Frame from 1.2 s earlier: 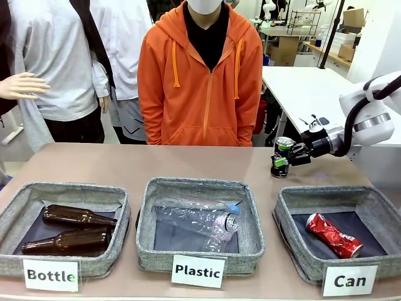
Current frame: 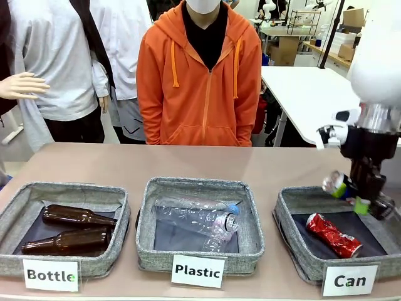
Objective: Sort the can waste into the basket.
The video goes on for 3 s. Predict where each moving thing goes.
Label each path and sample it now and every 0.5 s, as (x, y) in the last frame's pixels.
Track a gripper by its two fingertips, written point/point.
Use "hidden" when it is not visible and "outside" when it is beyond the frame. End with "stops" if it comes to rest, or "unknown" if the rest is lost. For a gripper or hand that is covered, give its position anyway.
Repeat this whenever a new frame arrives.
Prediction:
black soda can: (358, 195) (358, 209) (343, 230) (335, 240) stops
crushed red can: (334, 236) (334, 236) (342, 235) (347, 234) stops
robot's right gripper: (354, 204)/(358, 212) (360, 206)/(370, 220) (357, 201)/(369, 218) (341, 167)/(343, 169) (368, 143)/(378, 129) (359, 147)/(367, 136) (362, 147)/(369, 136)

